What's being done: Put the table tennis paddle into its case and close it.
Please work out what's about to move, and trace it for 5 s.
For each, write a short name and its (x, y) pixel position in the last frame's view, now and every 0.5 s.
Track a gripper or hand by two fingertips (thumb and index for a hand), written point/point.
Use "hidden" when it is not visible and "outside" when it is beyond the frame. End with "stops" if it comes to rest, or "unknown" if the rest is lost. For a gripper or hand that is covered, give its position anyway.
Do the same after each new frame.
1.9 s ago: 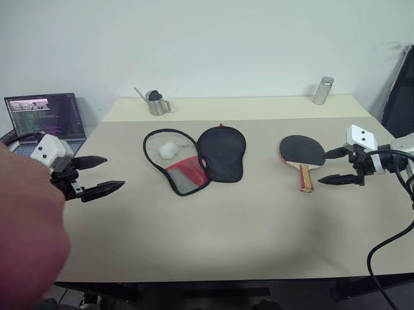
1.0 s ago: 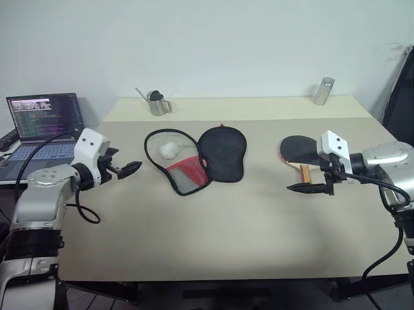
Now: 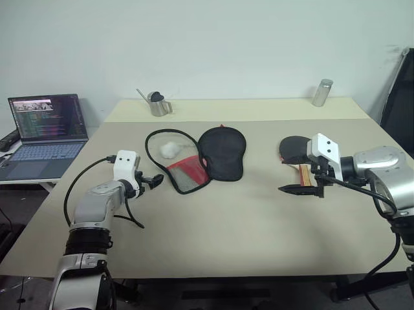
black and red paddle case: (197, 159) (201, 159) (202, 159) (211, 158) (228, 159) (242, 165) (252, 171) (239, 169) (234, 168) (234, 168) (229, 168)
white plush keychain: (169, 150) (173, 149) (174, 149) (178, 147) (187, 144) (198, 146) (208, 147) (208, 147) (206, 148) (207, 147) (203, 148)
left gripper: (140, 162)/(164, 176) (154, 158)/(177, 161) (163, 162)/(179, 166) (180, 163)/(187, 166) (199, 165)/(204, 166) (213, 170)/(217, 172) (221, 175)/(225, 177) (198, 168)/(209, 175) (178, 167)/(197, 176) (174, 162)/(192, 179) (177, 160)/(193, 178)
right gripper: (281, 162)/(278, 189) (278, 166)/(274, 192) (276, 167)/(273, 192) (278, 167)/(274, 192) (281, 167)/(276, 192) (280, 166)/(276, 191) (280, 164)/(276, 190) (277, 166)/(272, 191) (292, 156)/(283, 176) (315, 158)/(300, 166) (307, 169)/(291, 173)

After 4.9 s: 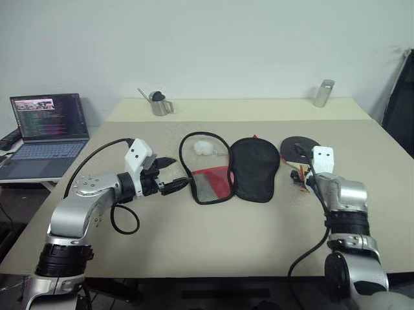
black and red paddle case: (230, 168) (224, 169) (221, 168) (218, 168) stops
table tennis paddle: (302, 158) (294, 154) (261, 136) (235, 129) (241, 150) (245, 155) (245, 154) (244, 157) (243, 160) (242, 161) (240, 161)
white plush keychain: (204, 148) (199, 150) (195, 149) (192, 149) stops
right gripper: (309, 169)/(292, 174) (298, 167)/(290, 169) (266, 152)/(258, 153) (242, 145)/(234, 147) (249, 162)/(240, 164) (252, 166)/(243, 168) (252, 165)/(243, 167) (251, 168)/(242, 170) (250, 171)/(241, 173) (248, 171)/(238, 173) (245, 170)/(234, 172)

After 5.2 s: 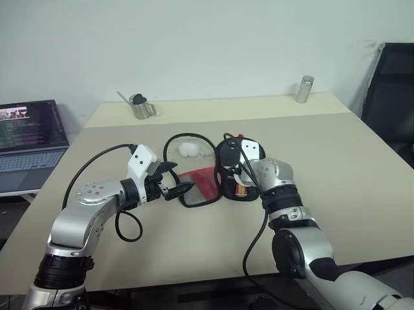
black and red paddle case: (215, 168) (219, 167) (223, 167) (225, 167) (246, 164) (254, 166) (250, 166) (243, 166) (241, 166) (244, 171) (247, 198)
table tennis paddle: (239, 161) (243, 161) (247, 161) (249, 161) (255, 161) (254, 161) (251, 161) (243, 161) (242, 161) (245, 167) (247, 192)
white plush keychain: (190, 150) (193, 149) (197, 148) (199, 147) (203, 147) (202, 147) (199, 148) (193, 149) (193, 149) (195, 149) (206, 159)
left gripper: (178, 165)/(195, 183) (172, 163)/(189, 176) (165, 162)/(180, 168) (165, 161)/(179, 165) (216, 146)/(225, 147) (221, 146)/(233, 150) (183, 169)/(196, 183) (176, 169)/(191, 185) (176, 169)/(191, 185) (177, 168)/(193, 184) (180, 168)/(194, 184)
right gripper: (245, 170)/(233, 172) (246, 167)/(230, 177) (246, 165)/(233, 184) (244, 164)/(232, 189) (274, 150)/(259, 171) (294, 147)/(280, 159) (261, 177)/(258, 181) (246, 174)/(247, 181) (237, 176)/(239, 183) (246, 188)/(245, 193) (256, 221)/(255, 226)

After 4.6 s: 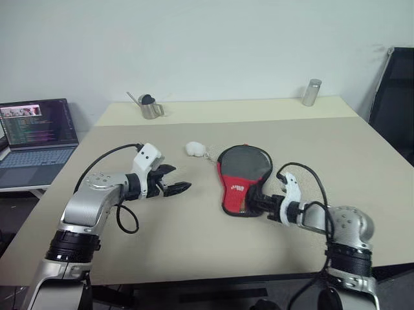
black and red paddle case: (245, 179) (248, 202) (250, 221) stops
table tennis paddle: (245, 174) (248, 196) (250, 214) stops
white plush keychain: (195, 149) (208, 162) (219, 172) (220, 172) (221, 172) (221, 173) (221, 173) (221, 173) (223, 166) (226, 157) (229, 148)
left gripper: (177, 168)/(192, 184) (181, 168)/(195, 184) (184, 167)/(198, 184) (185, 163)/(200, 179) (186, 159)/(202, 174) (196, 163)/(213, 174) (205, 167)/(222, 175) (213, 170)/(225, 177) (216, 163)/(226, 168) (220, 155)/(229, 159) (224, 146)/(232, 150)
right gripper: (249, 197)/(248, 202) (258, 227)/(257, 232) (268, 248)/(266, 256) (281, 238)/(275, 252) (289, 219)/(279, 240) (257, 208)/(249, 223) (231, 200)/(225, 209) (230, 201)/(224, 211) (227, 205)/(219, 217) (223, 209)/(213, 224) (220, 214)/(207, 231)

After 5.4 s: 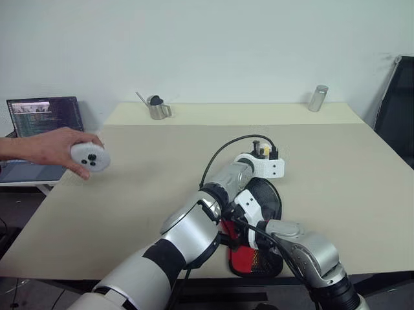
white plush keychain: (263, 152) (265, 174) (259, 170) (260, 170) (261, 170) (260, 169) (261, 169) (259, 169) (258, 170) (259, 170) (274, 168)
white handheld controller: (87, 157) (71, 180) (33, 167) hidden hidden hidden hidden hidden hidden (1, 179) (4, 195)
left gripper: (259, 150)/(266, 155) (260, 170)/(265, 178) (263, 157)/(265, 179) (248, 154)/(249, 179) (229, 151)/(230, 178) (231, 160)/(240, 184) (247, 183)/(261, 203) (248, 187)/(263, 206) stops
right gripper: (221, 214)/(208, 233) (221, 214)/(208, 233) (219, 214)/(206, 232) (223, 212)/(209, 230) (229, 210)/(215, 228) (256, 175)/(249, 204) (269, 149)/(268, 173) (265, 153)/(266, 178) (260, 159)/(261, 178) (258, 165)/(259, 175) (272, 164)/(273, 173)
human hand: (88, 178)/(103, 147) (66, 198)/(102, 167) (21, 183)/(69, 157) outside outside outside outside (1, 170)/(8, 165) (1, 175)/(11, 165) (2, 189)/(16, 174) (12, 205)/(42, 179)

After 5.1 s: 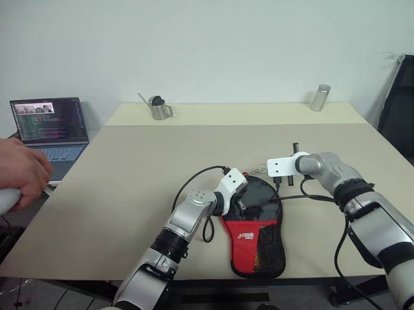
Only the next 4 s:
black and red paddle case: (253, 225) (259, 226) (262, 227) (263, 227) (264, 229) (262, 228) (260, 226) (256, 225) (256, 224)
table tennis paddle: (253, 218) (259, 219) (262, 220) (263, 220) (264, 222) (262, 221) (260, 219) (256, 218) (256, 217)
white plush keychain: (278, 168) (309, 181) (325, 219) (329, 245) (329, 280) (327, 287) (324, 272) (323, 257) (333, 266)
left gripper: (248, 189)/(263, 207) (249, 187)/(262, 205) (250, 186)/(263, 204) (252, 186)/(264, 204) (252, 187)/(265, 205) (251, 186)/(264, 204) (246, 185)/(259, 204) (226, 182)/(238, 202) (190, 167)/(200, 189)
right gripper: (276, 164)/(276, 172) (307, 177)/(308, 185) (323, 214)/(325, 223) (326, 240)/(330, 250) (327, 274)/(333, 284) (325, 281)/(333, 290) (321, 263)/(331, 274) (321, 221)/(335, 245) (340, 184)/(343, 210)
human hand: (14, 209)/(49, 180) (31, 244)/(54, 221) outside outside outside outside outside outside outside

